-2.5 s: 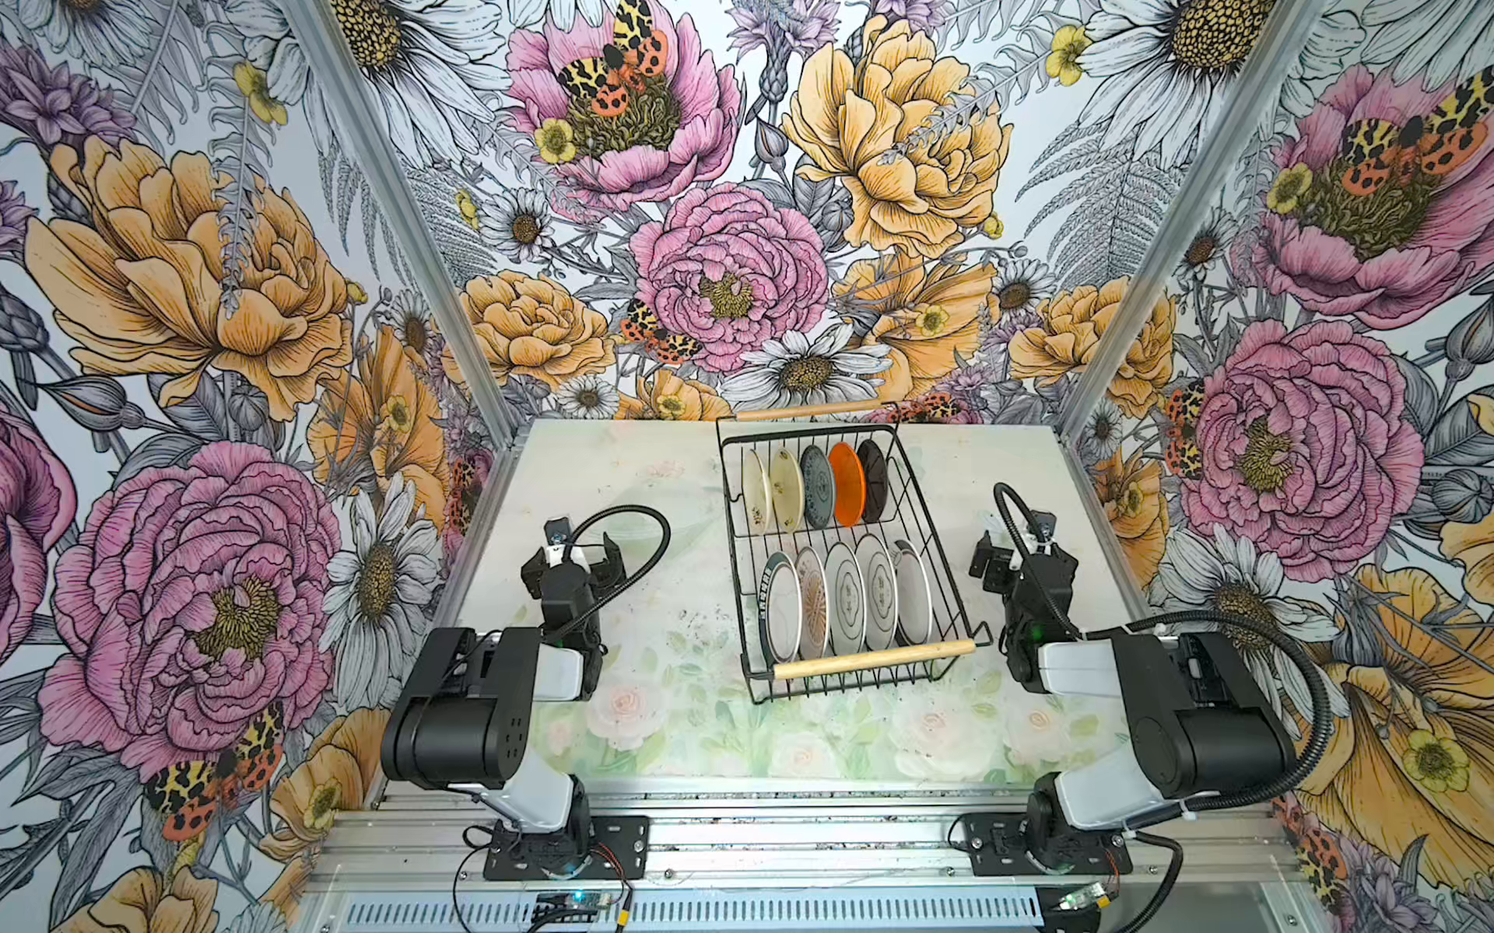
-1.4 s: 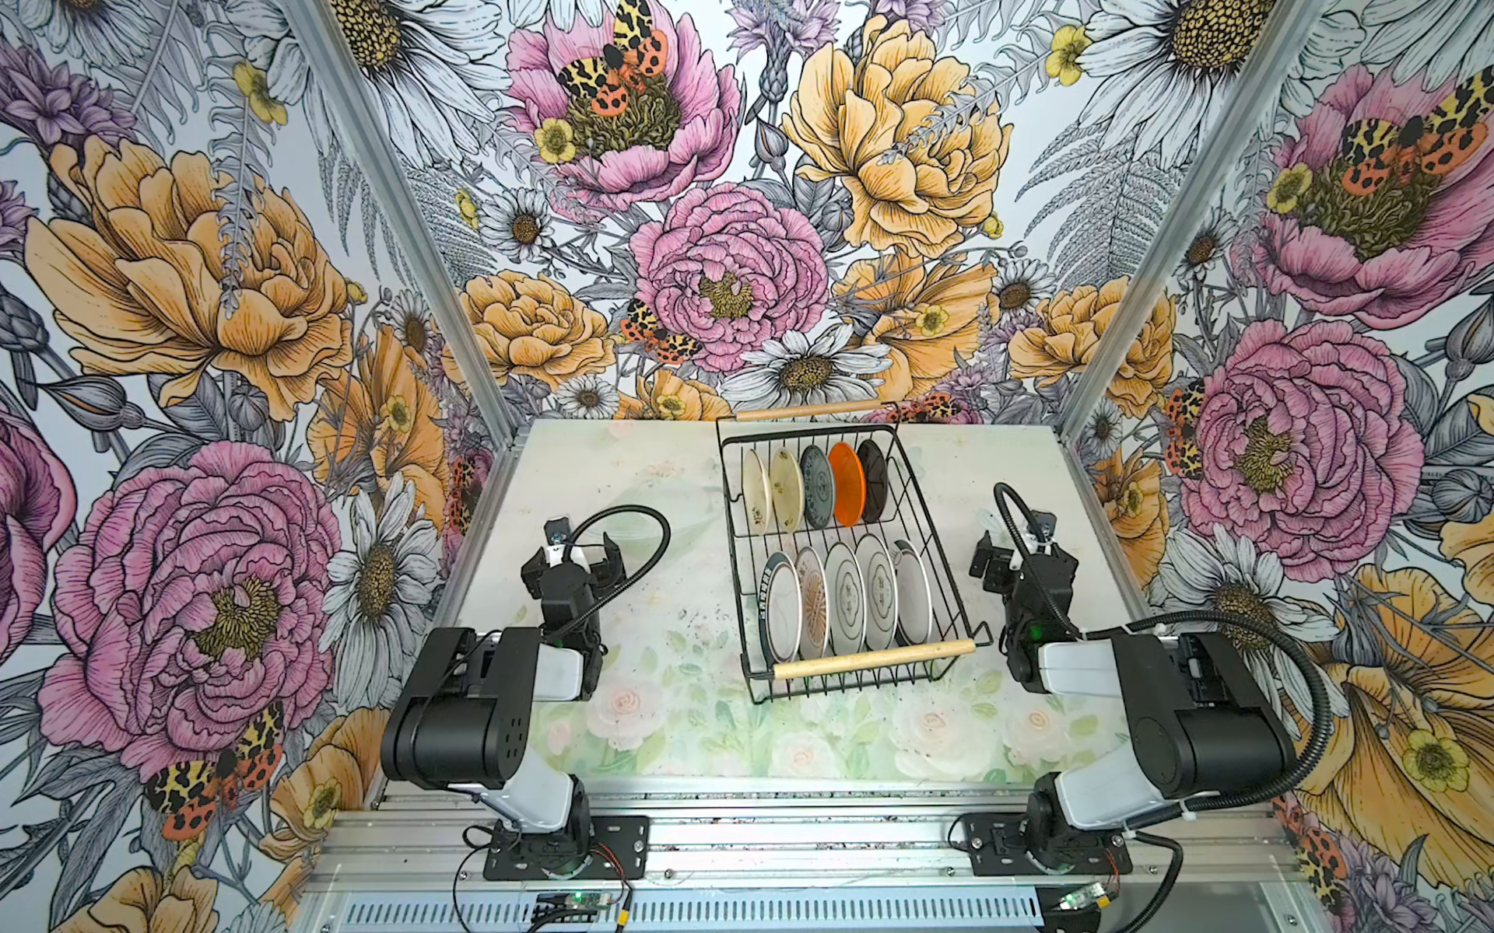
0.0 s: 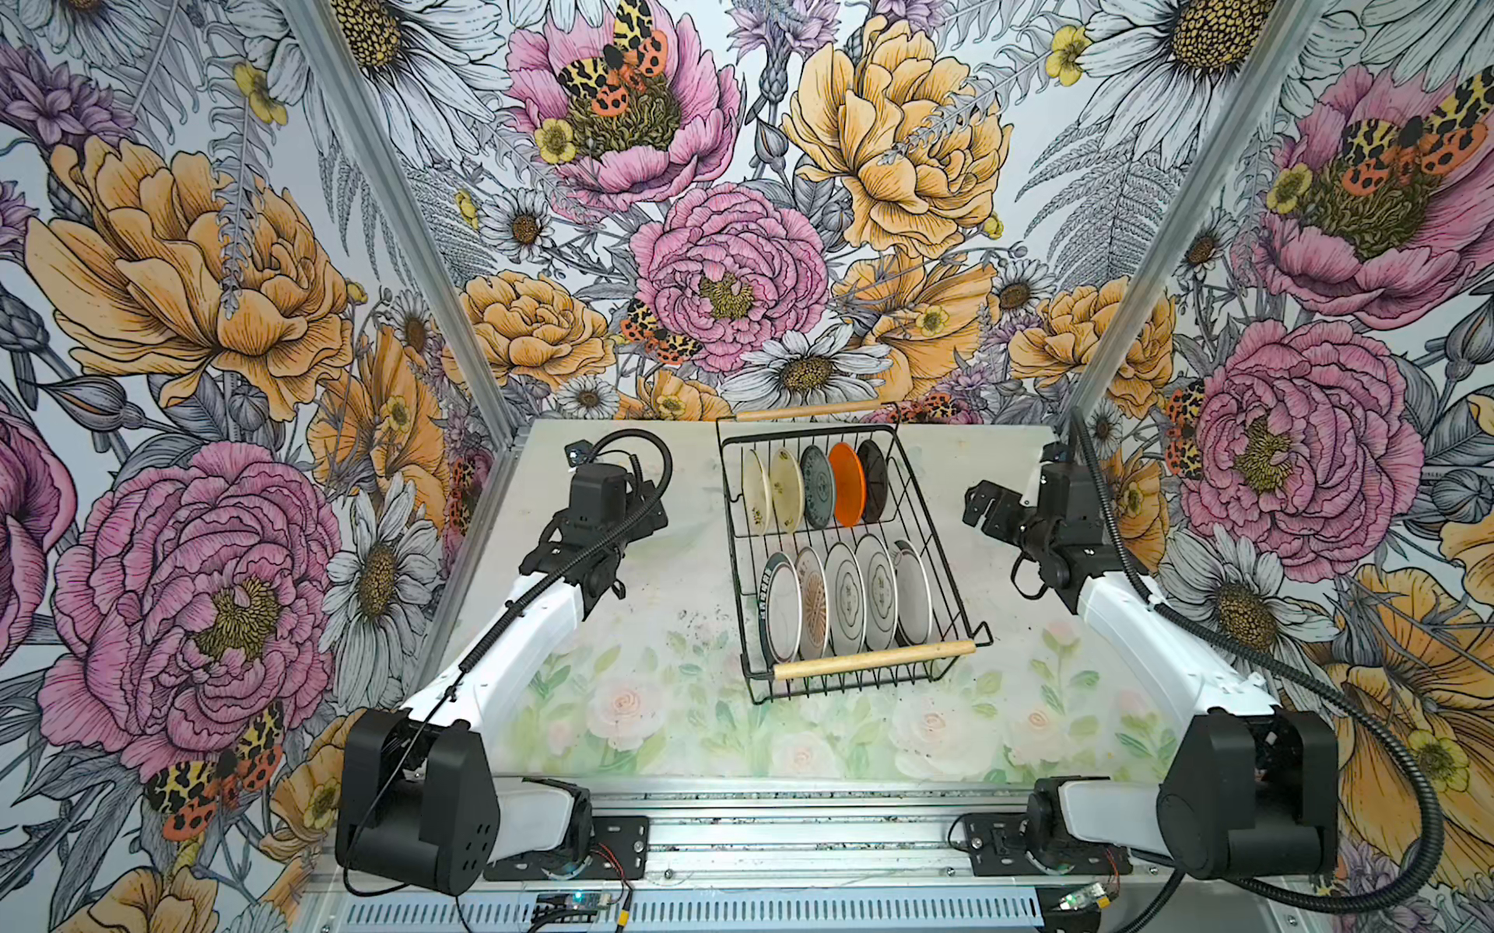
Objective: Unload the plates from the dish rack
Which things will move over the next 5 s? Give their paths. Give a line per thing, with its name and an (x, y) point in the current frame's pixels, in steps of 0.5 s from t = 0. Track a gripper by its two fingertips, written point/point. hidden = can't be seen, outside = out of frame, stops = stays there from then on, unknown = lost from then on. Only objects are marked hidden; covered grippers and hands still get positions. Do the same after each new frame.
black wire dish rack with wooden handles: (836, 555) (836, 555) (836, 555) (836, 555) (801, 550) (757, 546) (728, 551) (714, 553) stops
white plate with dark green rim: (782, 606) (782, 606) (782, 606) (782, 606) (752, 606) (718, 608) (692, 618) (679, 623) stops
robot's left gripper: (592, 513)/(650, 493) (641, 535)/(696, 516) (670, 534)/(722, 516) (672, 534)/(723, 515) (652, 541)/(699, 517) (609, 549)/(652, 517) (588, 559)/(631, 524) (569, 565)/(611, 526) (570, 561)/(616, 523) (595, 531)/(649, 509) (620, 530)/(662, 518)
robot's right gripper: (968, 493)/(1022, 514) (934, 501)/(979, 526) (909, 498)/(947, 520) (881, 495)/(912, 511) (845, 478)/(873, 492) (780, 454)/(804, 466) (737, 456)/(761, 468) (764, 456)/(796, 470) (848, 467)/(887, 479) (899, 557)/(937, 574) (864, 606)/(901, 619)

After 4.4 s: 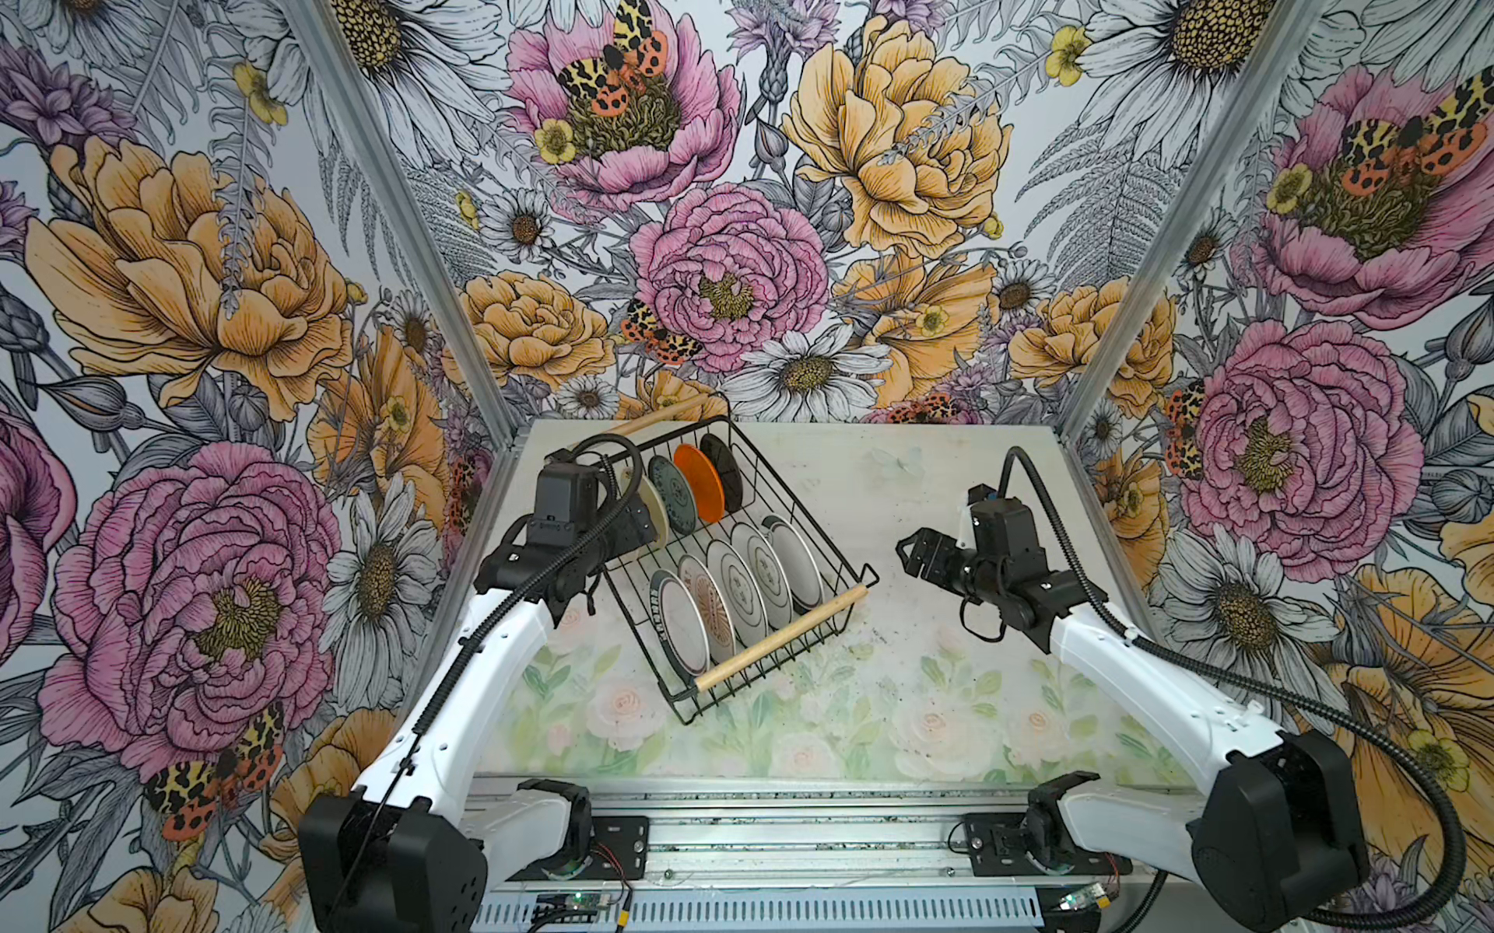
black wire dish rack with wooden handles: (714, 553) (714, 553) (714, 553) (708, 549) (690, 541) (663, 530) (647, 527) (644, 529) (641, 535) (636, 548) (635, 550)
white plate with dark green rim: (679, 623) (679, 623) (679, 623) (681, 619) (684, 611) (691, 596) (709, 584) (728, 578) (728, 585) (713, 595) (710, 597)
robot's left gripper: (591, 534)/(645, 511) (620, 531)/(662, 519) (624, 538)/(661, 528) (624, 548)/(657, 538) (611, 552)/(641, 539) (610, 556)/(637, 543) (626, 577)/(649, 566) (642, 583)/(665, 573) (639, 598)/(664, 587) (607, 611)/(635, 596) (606, 610)/(634, 597)
robot's right gripper: (898, 547)/(937, 564) (868, 604)/(906, 618) (846, 603)/(881, 617) (839, 603)/(870, 619) (832, 572)/(862, 589) (811, 511)/(837, 530) (792, 480)/(812, 500) (775, 461)/(792, 482) (785, 435)/(802, 455) (803, 472)/(826, 491) (833, 555)/(863, 572)

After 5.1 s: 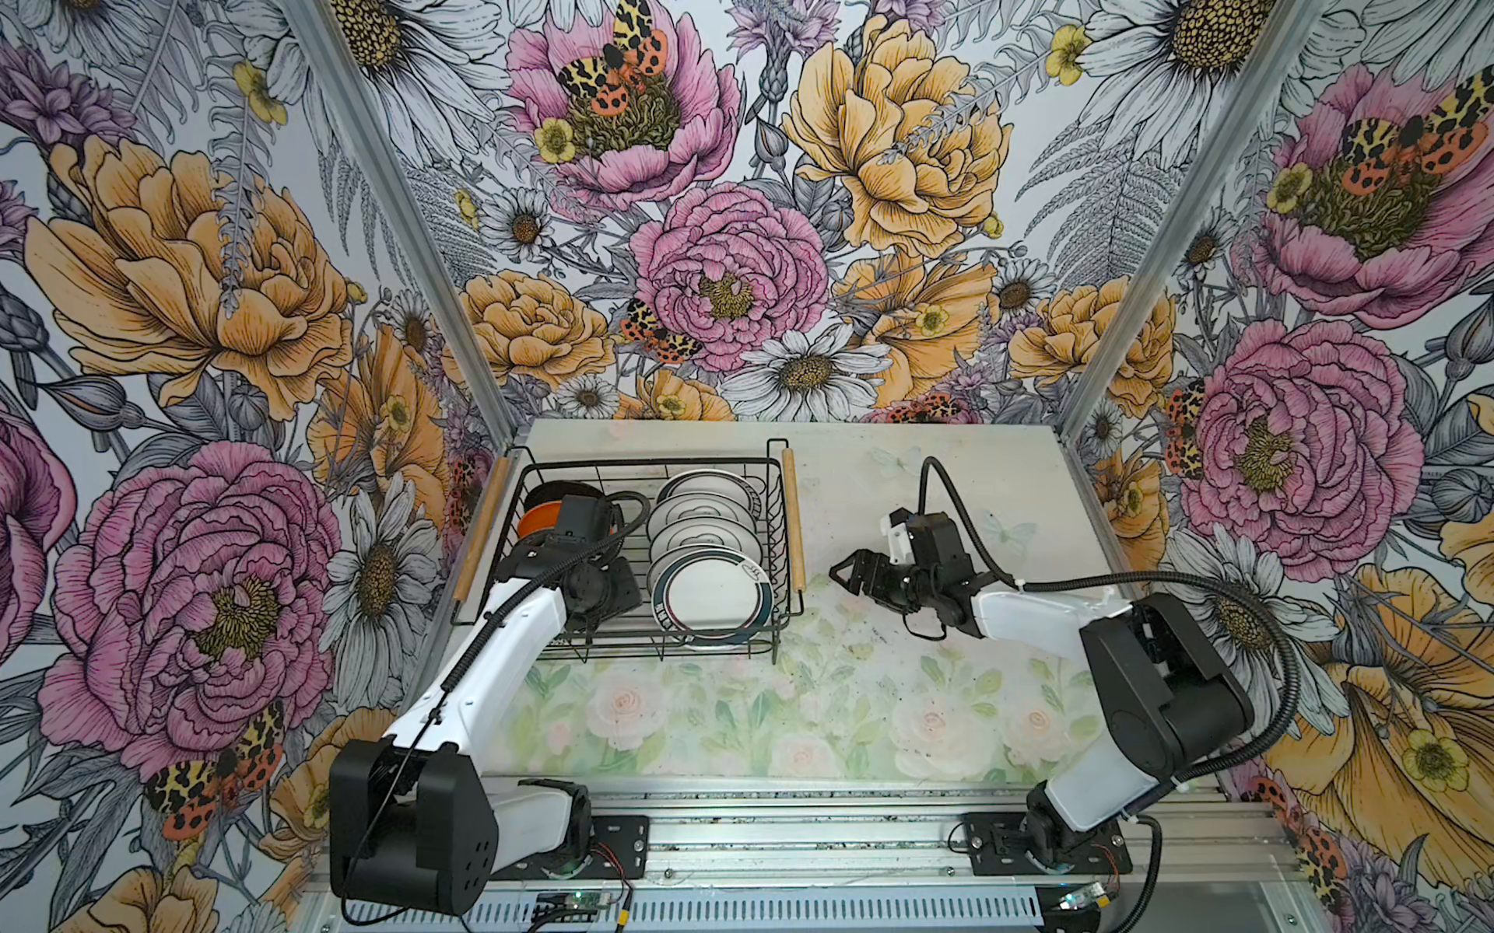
black wire dish rack with wooden handles: (635, 550) (635, 550) (635, 550) (635, 550) (642, 543) (642, 541) (629, 539) (617, 539) (606, 540) stops
white plate with dark green rim: (710, 597) (710, 597) (710, 597) (710, 597) (721, 576) (724, 555) (717, 535) (709, 526) (699, 521) stops
robot's left gripper: (604, 609)/(633, 596) (607, 606)/(637, 595) (609, 610)/(639, 599) (612, 613)/(642, 602) (619, 606)/(647, 596) (634, 604)/(661, 596) (640, 591)/(667, 583) (644, 581)/(670, 573) (645, 579)/(671, 571) (630, 582)/(672, 567) (619, 563)/(679, 548)
robot's right gripper: (831, 573)/(862, 587) (802, 634)/(838, 635) (779, 655)/(815, 648) (774, 643)/(810, 638) (785, 613)/(820, 612) (780, 576)/(813, 579) (772, 547)/(803, 550) (761, 527)/(790, 530) (751, 517)/(780, 522) (749, 515)/(781, 520) (776, 516)/(816, 523)

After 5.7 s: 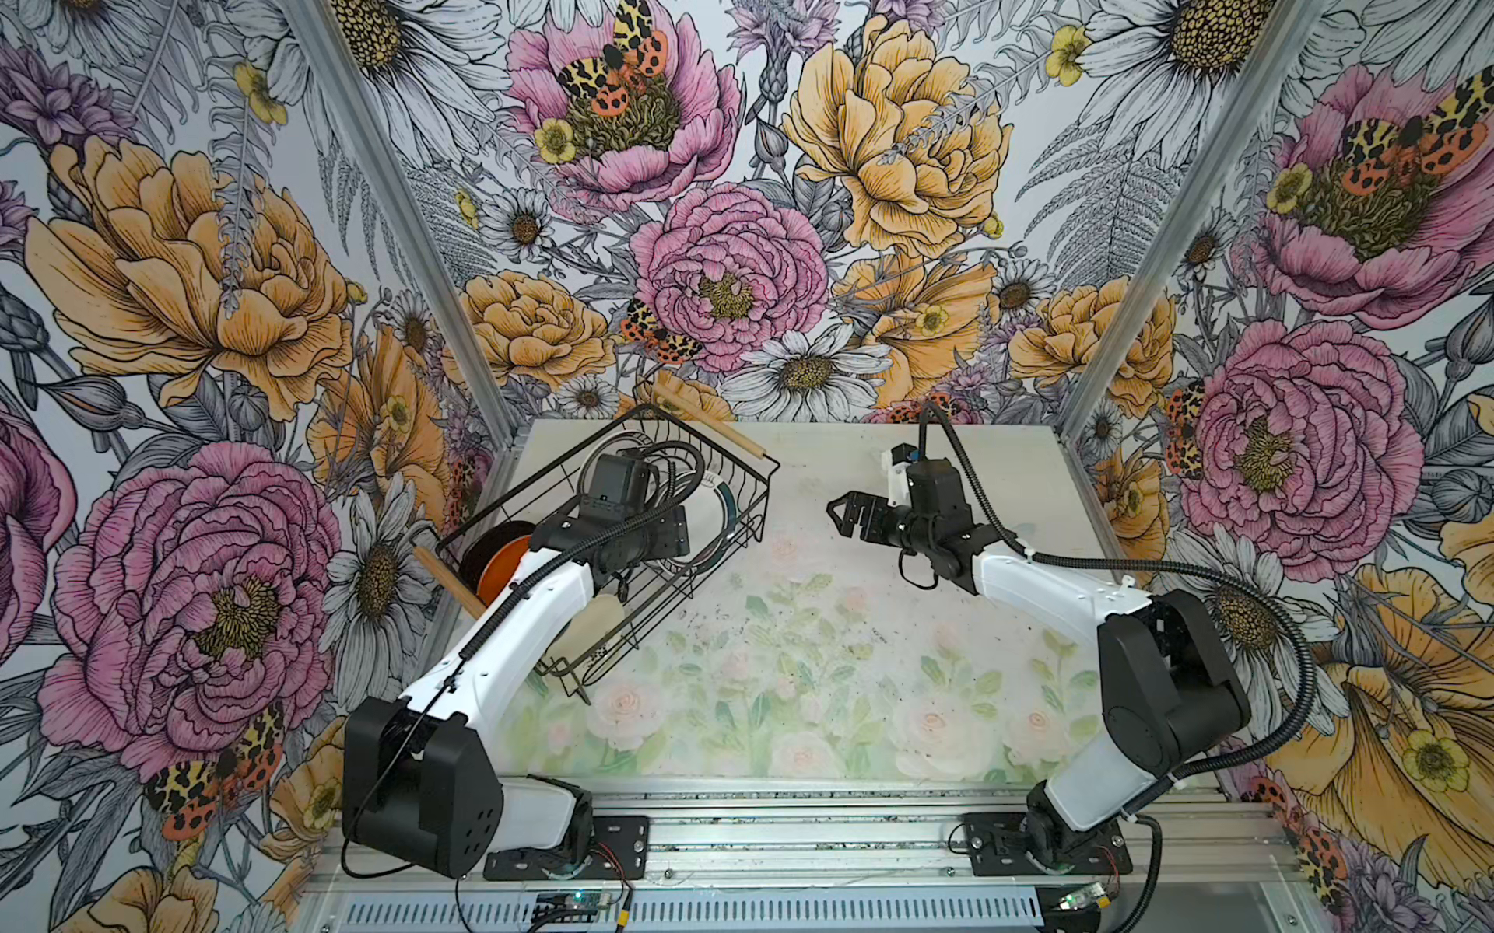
white plate with dark green rim: (696, 520) (696, 520) (696, 520) (696, 520) (696, 520) (694, 518) (692, 512) (689, 507) (684, 500) (707, 489) (771, 477)
robot's left gripper: (637, 535)/(685, 529) (648, 537)/(682, 533) (642, 537)/(672, 533) (650, 539)/(673, 536) (656, 538)/(674, 536) (665, 537)/(676, 536) (671, 537)/(678, 536) (672, 535)/(677, 535) (670, 527)/(674, 527) (652, 497)/(656, 497) (746, 476)/(749, 475)
robot's right gripper: (829, 507)/(874, 516) (829, 512)/(873, 522) (827, 515)/(871, 525) (826, 518)/(870, 528) (824, 520)/(867, 530) (823, 517)/(867, 528) (823, 517)/(867, 528) (823, 517)/(867, 528) (823, 517)/(867, 528) (843, 505)/(889, 516) (901, 454)/(955, 458)

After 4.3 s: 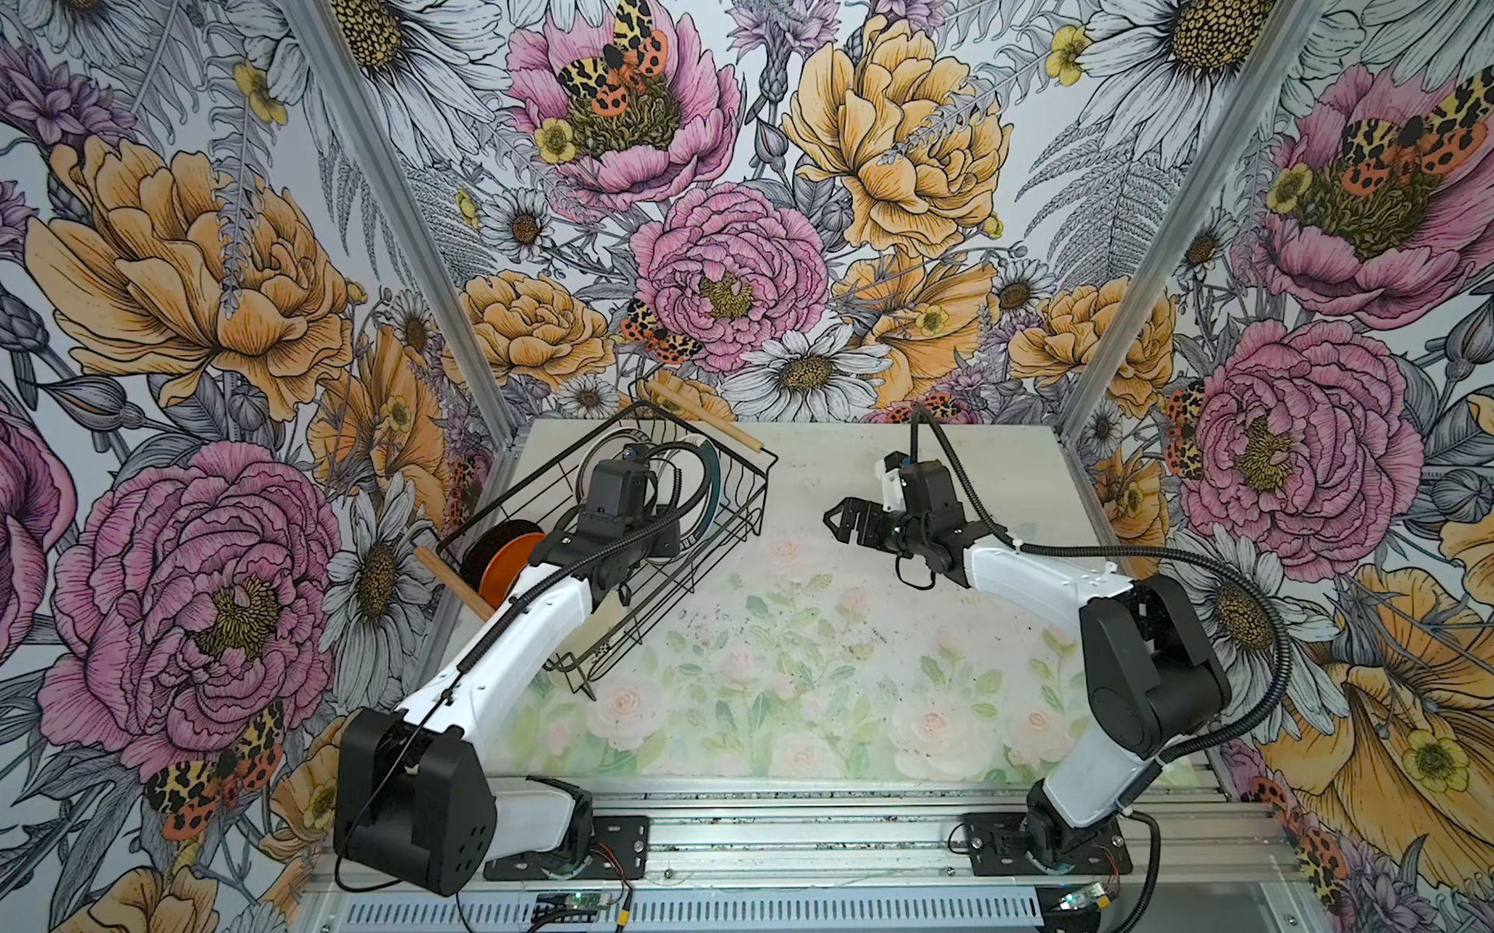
white plate with dark green rim: (682, 494) (745, 482) (809, 469) (832, 472) (844, 479) (862, 478) (900, 441) (930, 454) (926, 477) (913, 490) (907, 494)
robot's left gripper: (662, 520)/(666, 520) (689, 467)/(693, 467) (791, 498)/(794, 497) (830, 510)/(832, 509) (838, 521)/(840, 520) (836, 526)/(847, 519) (797, 526)/(834, 509) (688, 507)/(741, 493) (639, 508)/(698, 492) (617, 508)/(679, 493) (626, 515)/(689, 503)
robot's right gripper: (828, 516)/(871, 527) (877, 467)/(930, 470) (915, 496)/(960, 504) (897, 509)/(914, 515) (890, 500)/(895, 503) (890, 500)/(890, 500) (917, 476)/(918, 476) (973, 462)/(975, 463) (953, 492)/(954, 493) (938, 505)/(938, 507) (932, 508)/(933, 511)

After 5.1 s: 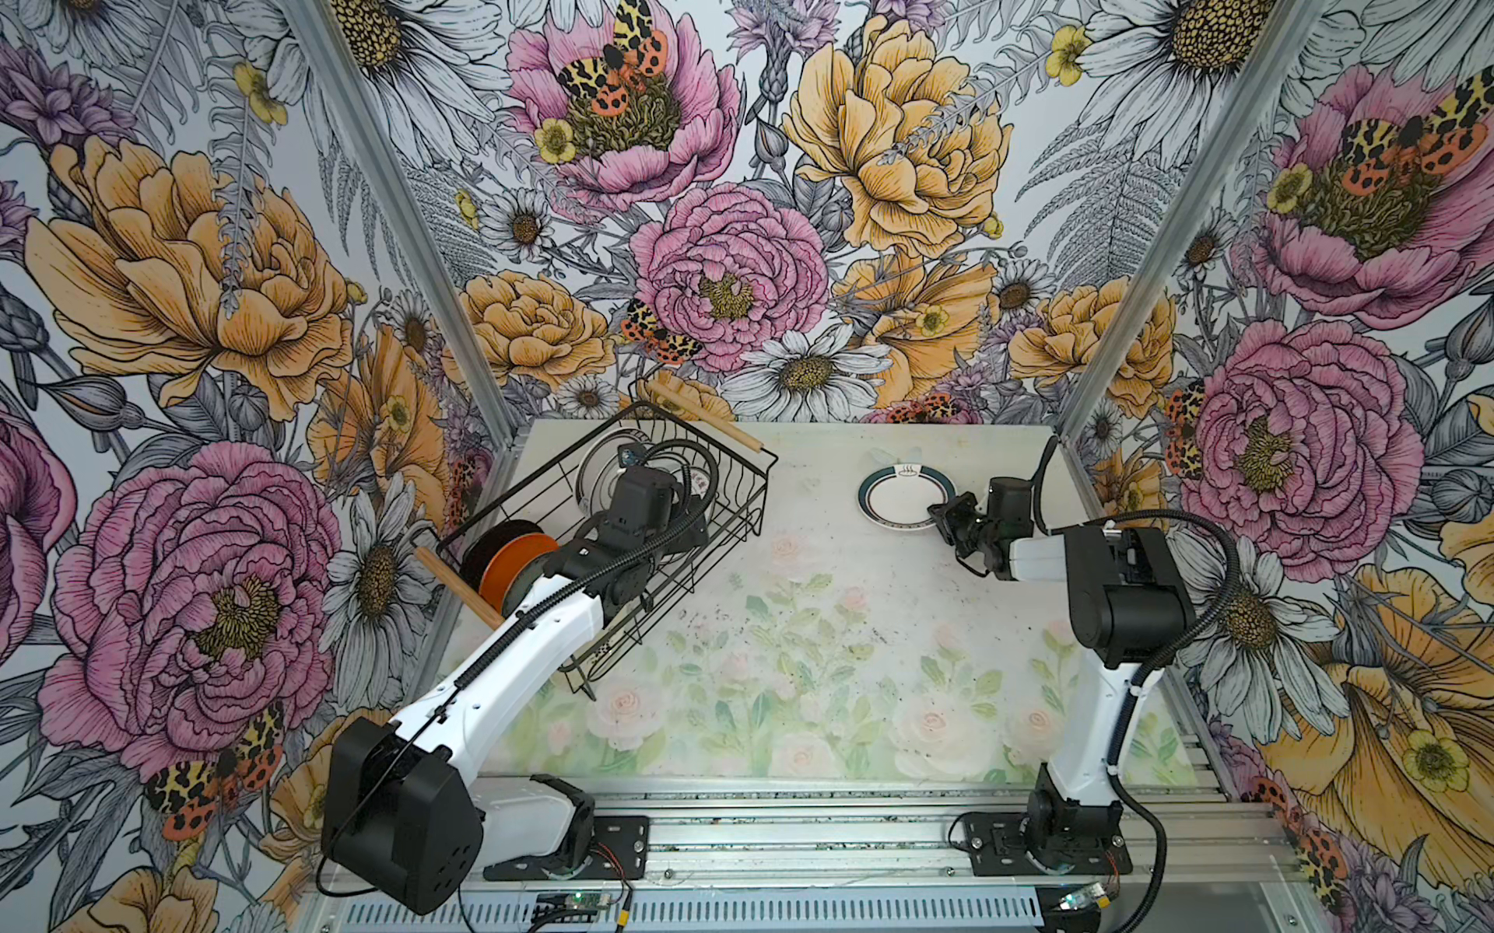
robot's left gripper: (631, 517)/(694, 507) (610, 514)/(674, 501) (592, 516)/(655, 498) (626, 531)/(686, 519) (625, 509)/(684, 509) (639, 496)/(691, 498) (640, 490)/(681, 494) (645, 489)/(672, 492) (652, 493)/(668, 495) stops
robot's right gripper: (931, 506)/(933, 512) (927, 503)/(938, 525) (949, 525)/(979, 564) (973, 531)/(1021, 566) (944, 532)/(993, 555) (934, 532)/(983, 554) stops

